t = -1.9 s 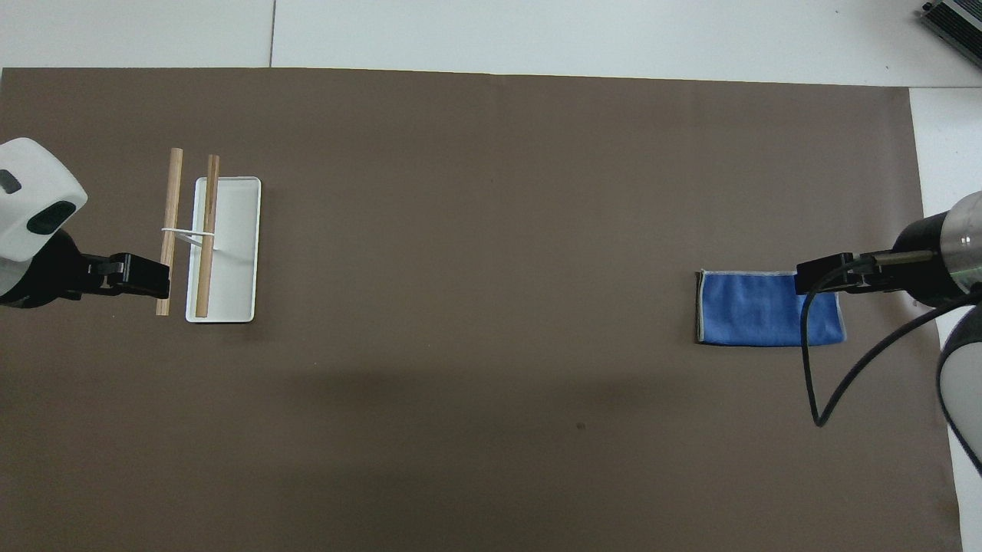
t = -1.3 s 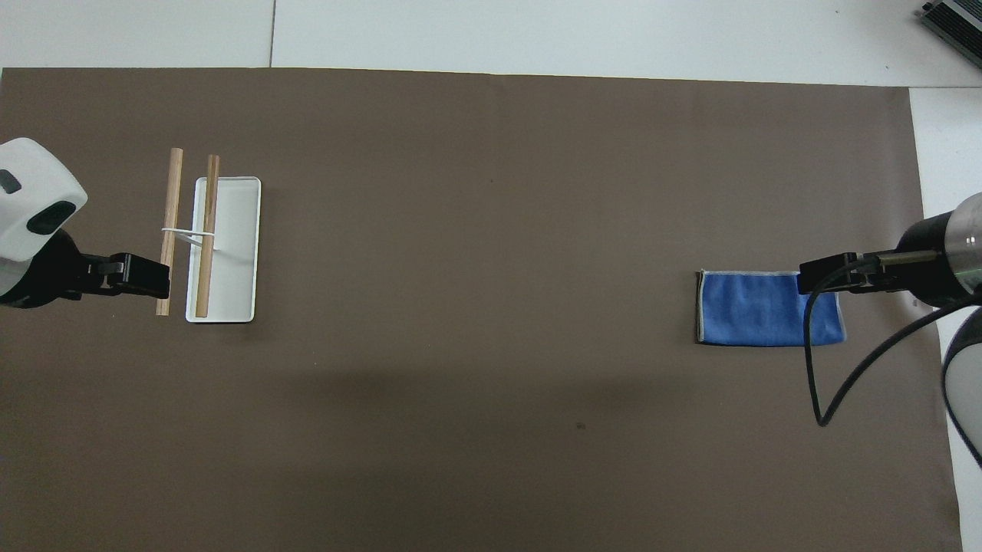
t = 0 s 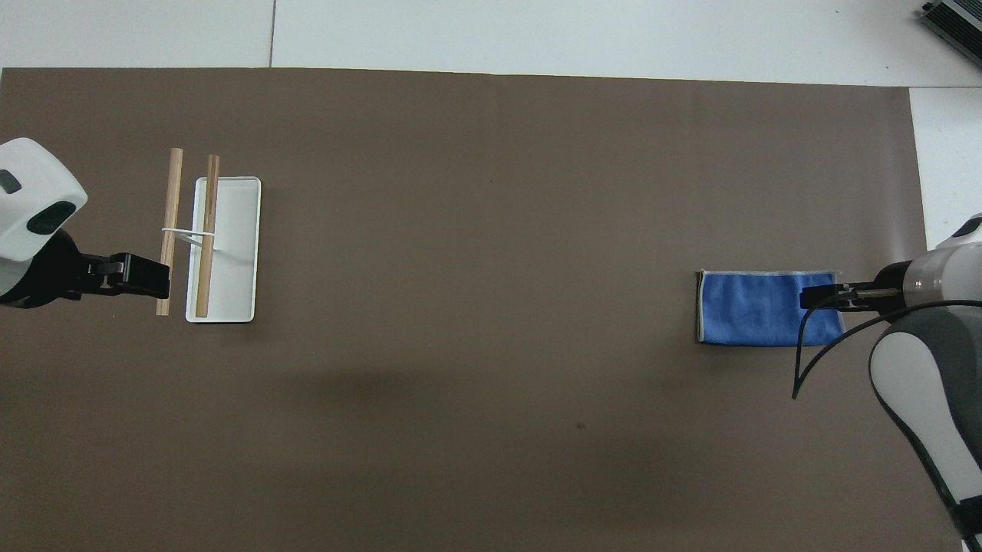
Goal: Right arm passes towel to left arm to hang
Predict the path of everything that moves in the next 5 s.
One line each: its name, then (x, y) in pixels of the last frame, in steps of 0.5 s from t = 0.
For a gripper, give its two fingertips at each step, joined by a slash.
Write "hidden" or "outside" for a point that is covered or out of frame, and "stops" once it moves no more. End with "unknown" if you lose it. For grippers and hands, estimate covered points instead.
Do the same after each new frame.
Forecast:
blue towel: (770, 308) (770, 308) (770, 308) (769, 308) (764, 308) (766, 306) (762, 298) (732, 286) (665, 291) (592, 288) (516, 280)
robot's left gripper: (160, 288)/(78, 290) (160, 288)/(78, 290) (160, 288)/(78, 290) (160, 288)/(78, 290) (155, 287)/(72, 290) (155, 287)/(72, 290) (155, 287)/(72, 290) (155, 287)/(72, 290) (155, 282)/(72, 287) (163, 245)/(82, 263) (186, 213)/(114, 242)
robot's right gripper: (869, 301)/(806, 300) (840, 299)/(783, 298) (817, 297)/(763, 297) (796, 300)/(745, 301) (787, 301)/(736, 303) (777, 300)/(743, 302) (764, 296)/(757, 296) (747, 279)/(740, 280) (679, 278)/(672, 277) (614, 285)/(608, 283) (529, 277)/(523, 273)

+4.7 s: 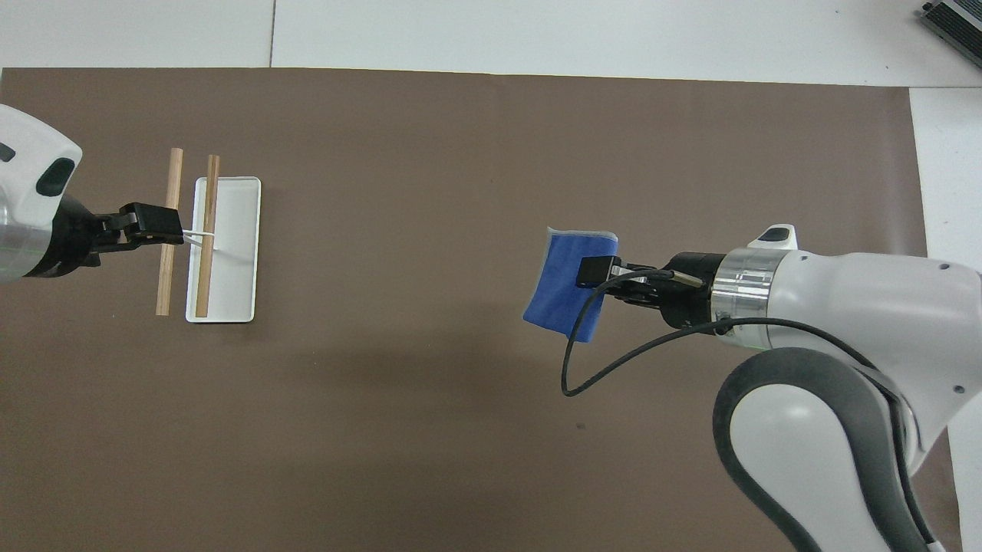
blue towel: (571, 284) (492, 278) (468, 274) (455, 271) stops
robot's left gripper: (173, 235)/(95, 255) (191, 202)/(124, 237) (271, 198)/(216, 247) (326, 229)/(285, 287) (344, 246)/(324, 317) (359, 250)/(347, 325) (379, 242)/(378, 318) (385, 226)/(391, 298) (388, 205)/(401, 277) (398, 212)/(408, 273) (427, 233)/(425, 283)
robot's right gripper: (587, 278)/(581, 276) (508, 274)/(502, 270) (478, 261)/(472, 255) stops

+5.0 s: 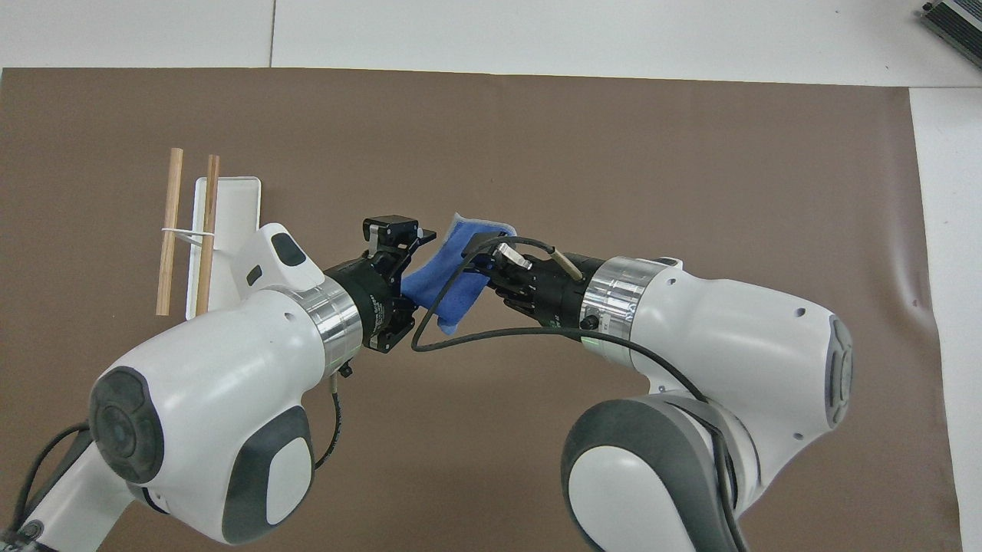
blue towel: (457, 271) (459, 271) (463, 275) (455, 272) (358, 257) (249, 240) (200, 233) (179, 228) (182, 230) (198, 232) (204, 232)
robot's left gripper: (426, 232)/(425, 282) (430, 255)/(422, 280) (426, 271)/(426, 272) (411, 263)/(411, 265) (329, 223)/(329, 225) (198, 195)/(198, 197) (138, 204)/(138, 206) (84, 211)/(84, 213) (99, 232)/(99, 233) (129, 251)/(131, 266) (100, 205)/(105, 250)
robot's right gripper: (474, 264)/(468, 258) (474, 264)/(469, 258) (474, 264)/(468, 258) (473, 266)/(468, 260) (501, 280)/(468, 243) (592, 300)/(541, 267) (683, 332)/(614, 312) (780, 311)/(708, 294) (833, 289)/(755, 275) (897, 242)/(812, 224) (922, 229)/(837, 208)

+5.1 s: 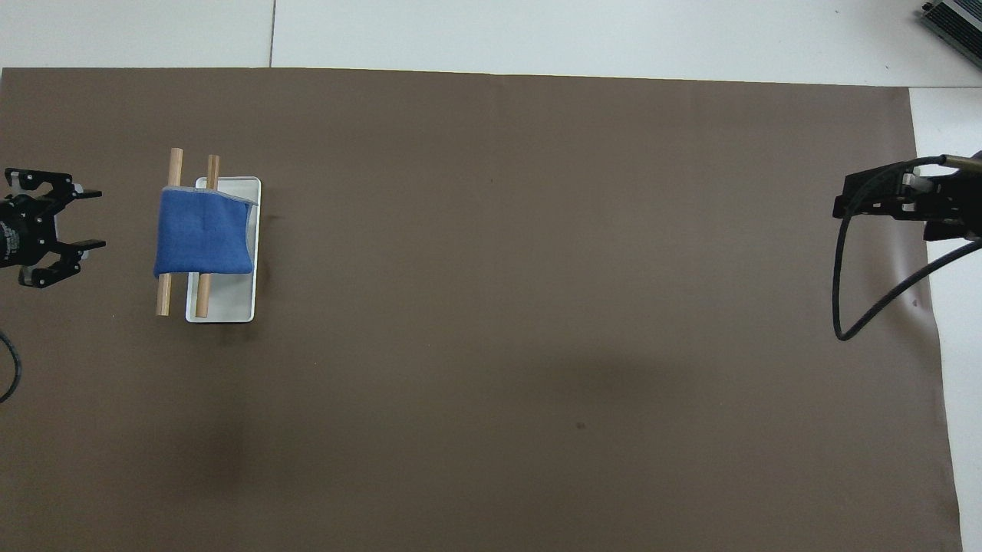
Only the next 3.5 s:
robot's left gripper: (91, 193)/(95, 240) (45, 169)/(39, 219) (28, 171)/outside (56, 207)/outside (100, 223)/(42, 225) (169, 237)/(112, 232) (136, 243)/(83, 244) (145, 249)/(64, 251)
robot's right gripper: (926, 229)/(841, 208) (926, 233)/(841, 216) (925, 236)/(841, 219) (925, 240)/(840, 223) (925, 241)/(840, 224) (931, 252)/(846, 235) (932, 255)/(846, 239) (931, 263)/(846, 248)

